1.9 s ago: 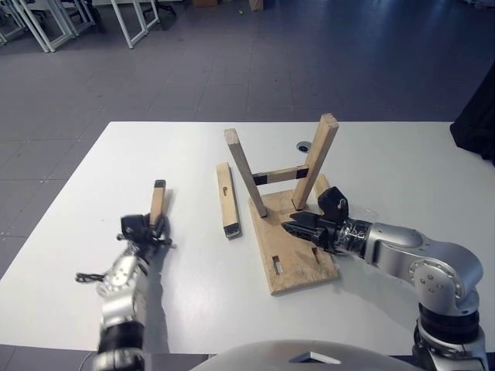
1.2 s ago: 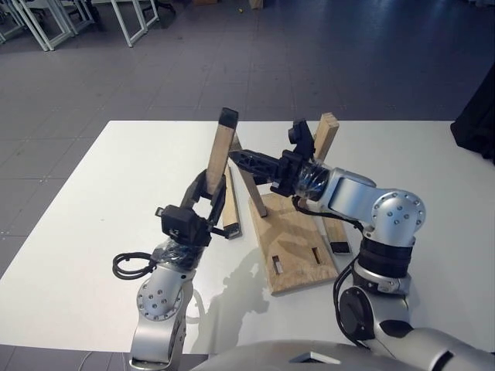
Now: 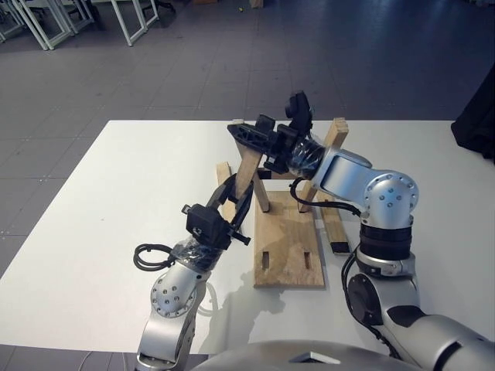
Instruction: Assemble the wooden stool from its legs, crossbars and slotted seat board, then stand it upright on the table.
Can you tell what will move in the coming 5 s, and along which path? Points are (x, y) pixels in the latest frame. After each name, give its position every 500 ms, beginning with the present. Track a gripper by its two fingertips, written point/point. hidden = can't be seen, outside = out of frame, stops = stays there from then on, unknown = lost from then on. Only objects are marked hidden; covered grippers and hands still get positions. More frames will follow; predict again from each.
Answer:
short wooden crossbar with taped ends: (250, 162) (275, 150) (345, 178) (344, 181) (340, 182) (335, 184) (330, 182) (340, 186) (356, 188) (366, 186) (367, 185)
slotted wooden leg: (330, 214) (330, 214) (330, 214) (330, 214) (330, 214) (328, 217) (325, 218) (334, 214) (348, 212) (358, 212) (360, 212)
left gripper: (236, 174)/(253, 182) (235, 179)/(258, 191) (188, 199)/(216, 201) (183, 207)/(210, 207) (185, 206)/(212, 205) stops
right gripper: (235, 125)/(227, 127) (264, 114)/(255, 115) (340, 150)/(332, 151) (346, 154)/(339, 155) (343, 157)/(336, 158) (339, 159)/(331, 161) (339, 155)/(330, 158) (343, 158)/(335, 159) (359, 161)/(351, 161) (381, 146)/(363, 146) (403, 108)/(376, 112)

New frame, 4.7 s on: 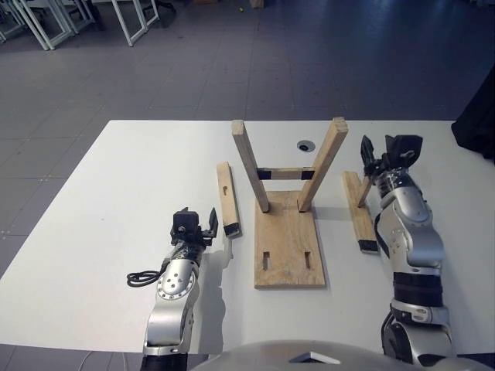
short wooden crossbar with taped ends: (367, 185) (368, 185) (373, 177) (396, 137) (420, 97) (323, 86) (264, 109) (260, 181) (274, 151) (281, 199) (284, 235)
slotted wooden leg: (360, 212) (360, 212) (364, 205) (382, 169) (401, 133) (273, 137) (197, 156) (199, 199) (198, 163) (218, 204) (231, 232)
left gripper: (187, 207)/(214, 207) (188, 208)/(215, 208) (186, 208)/(213, 208) (184, 186)/(209, 185) (183, 165)/(206, 162) (232, 154)/(227, 157) (254, 151)/(237, 156) (235, 158)/(232, 161) (217, 99)/(223, 103) (243, 165)/(245, 188) (260, 210)/(260, 241)
right gripper: (388, 135)/(364, 135) (417, 99)/(386, 102) (451, 105)/(409, 103) (431, 130)/(402, 129) (411, 155)/(395, 155) (326, 170)/(313, 182) (289, 177)/(277, 194) (325, 172)/(311, 183) (339, 197)/(320, 208) (344, 221)/(323, 233) (342, 229)/(322, 243)

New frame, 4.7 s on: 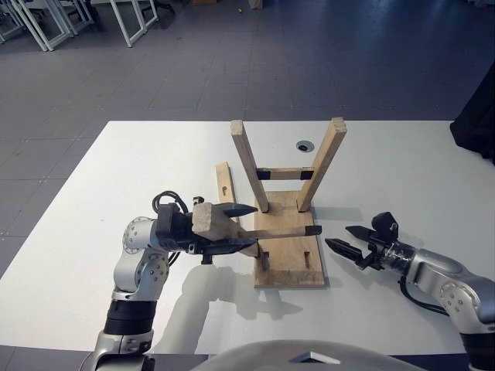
wooden seat board with two legs attached: (288, 215) (290, 213) (292, 210) (291, 207) stops
short wooden crossbar with taped ends: (282, 233) (286, 236) (289, 239) (299, 232) (303, 237) (305, 233) (298, 233) stops
slotted wooden leg: (229, 233) (232, 231) (236, 230) (252, 224) (257, 227) (258, 222) (250, 221) stops
slotted wooden leg: (227, 200) (227, 200) (227, 200) (227, 200) (227, 200) (227, 200) (227, 200) (227, 200) (227, 200) (208, 173) (176, 125)
left gripper: (258, 209)/(258, 240) (262, 211)/(261, 241) (266, 213)/(265, 241) (284, 206)/(285, 231) (290, 213)/(290, 240) (285, 208)/(285, 236) (254, 212)/(258, 244) (235, 211)/(250, 229) (216, 210)/(242, 215) (204, 198)/(220, 197) (176, 166)/(187, 162)
right gripper: (346, 228)/(325, 240) (340, 230)/(321, 245) (335, 231)/(316, 249) (324, 240)/(306, 260) (328, 236)/(310, 254) (328, 235)/(309, 252) (324, 236)/(306, 252) (324, 235)/(306, 251) (323, 234)/(306, 250) (330, 210)/(315, 220) (340, 169)/(330, 172)

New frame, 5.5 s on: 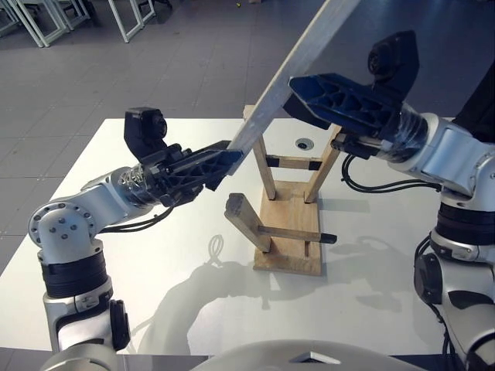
wooden seat board with two legs attached: (292, 204) (292, 204) (292, 204) (292, 204) (292, 204) (292, 204) (293, 204) (294, 204) (298, 198) (300, 190) (302, 182)
short wooden crossbar with taped ends: (298, 234) (298, 234) (298, 234) (298, 234) (298, 234) (298, 234) (299, 234) (300, 234) (299, 223) (297, 210) (296, 197)
slotted wooden leg: (248, 221) (248, 221) (248, 221) (248, 221) (248, 221) (248, 221) (249, 221) (251, 220) (252, 210) (255, 194) (257, 177)
slotted wooden leg: (288, 79) (307, 87) (337, 98) (393, 178) (381, 204) (368, 230) (367, 231) (366, 234) (350, 226) (343, 214) (337, 202)
left gripper: (231, 141)/(243, 153) (236, 150)/(244, 164) (230, 151)/(231, 163) (210, 176)/(224, 183) (214, 180)/(227, 189) (218, 185)/(230, 194) (218, 185)/(232, 194) (218, 186)/(234, 195) (218, 189)/(234, 198) (255, 157)/(270, 166) (292, 126)/(306, 135)
right gripper: (284, 106)/(289, 82) (275, 79)/(283, 65) (310, 86)/(313, 78) (368, 170)/(364, 181) (353, 194)/(351, 212) (339, 219)/(337, 243) (337, 220)/(337, 245) (336, 224)/(335, 249) (324, 216)/(322, 240) (323, 205)/(317, 226) (322, 194)/(312, 213)

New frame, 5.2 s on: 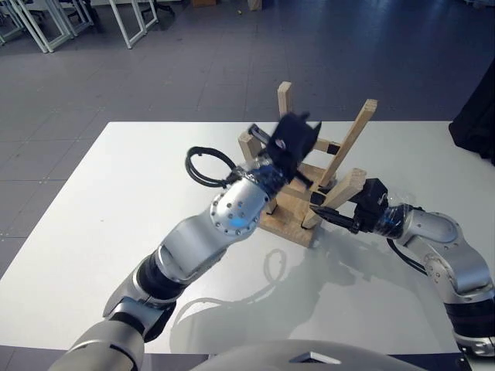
wooden seat board with two legs attached: (302, 179) (300, 179) (299, 176) (299, 176) (296, 175) (284, 173) (274, 172) (274, 172) (274, 172) (276, 178) (278, 183)
short wooden crossbar with taped ends: (295, 192) (292, 192) (291, 189) (291, 190) (288, 190) (278, 191) (270, 192) (270, 192) (270, 192) (253, 191) (236, 189)
slotted wooden leg: (258, 171) (255, 172) (255, 169) (254, 171) (251, 173) (239, 177) (230, 180) (230, 180) (230, 180) (222, 173) (213, 166)
slotted wooden leg: (335, 198) (327, 199) (327, 196) (327, 196) (326, 196) (318, 193) (312, 191) (312, 191) (312, 191) (282, 197) (252, 204)
left gripper: (307, 114)/(321, 122) (281, 169)/(290, 179) (230, 15)/(245, 19) (249, 85)/(259, 87) (159, 0)/(178, 3) (174, 98)/(186, 100) (185, 175)/(193, 176) (201, 208)/(209, 209) (200, 206)/(207, 207) (194, 194)/(203, 202) (189, 182)/(199, 197)
right gripper: (322, 189)/(310, 207) (312, 191)/(304, 209) (312, 190)/(305, 207) (312, 191)/(305, 209) (311, 190)/(304, 209) (311, 192)/(306, 217) (326, 192)/(327, 223) (379, 0)/(362, 3) (300, 95)/(284, 97) (329, 103)/(310, 113) (357, 111)/(336, 128)

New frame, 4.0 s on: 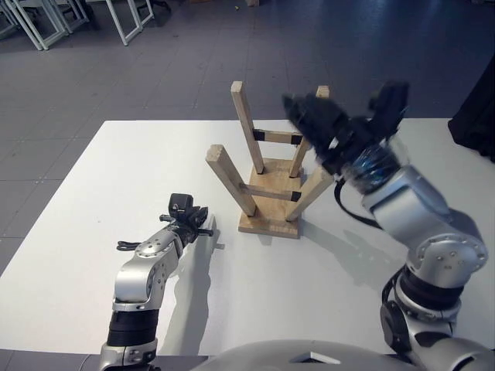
wooden seat board with two legs attached: (274, 172) (276, 178) (278, 183) (281, 189) (283, 190) (285, 191) (289, 205) (293, 228) (297, 250) stops
short wooden crossbar with taped ends: (270, 192) (253, 191) (236, 189) (219, 188) (221, 186) (223, 184) (227, 193) (233, 210) (238, 226) (241, 228) (243, 227)
slotted wooden leg: (230, 180) (222, 173) (213, 166) (205, 158) (209, 157) (213, 155) (220, 171) (231, 200) (241, 229) (244, 234) (245, 233)
slotted wooden leg: (312, 191) (282, 197) (252, 204) (223, 210) (222, 207) (221, 204) (222, 204) (224, 205) (227, 207) (229, 205) (232, 202)
left gripper: (200, 206)/(207, 207) (194, 194)/(203, 202) (189, 182)/(199, 197) (184, 170)/(194, 192) (196, 174)/(206, 194) (207, 177)/(217, 197) (212, 173)/(221, 189) (211, 164)/(218, 175) (211, 154)/(216, 161) (215, 181)/(221, 196) (221, 216)/(227, 244)
right gripper: (300, 95)/(284, 97) (329, 103)/(310, 113) (357, 111)/(336, 128) (386, 119)/(363, 144) (366, 132)/(350, 159) (346, 145)/(337, 175) (333, 153)/(327, 176) (323, 158)/(319, 167) (314, 162)/(311, 159) (318, 192)/(317, 202) (326, 228)/(327, 258)

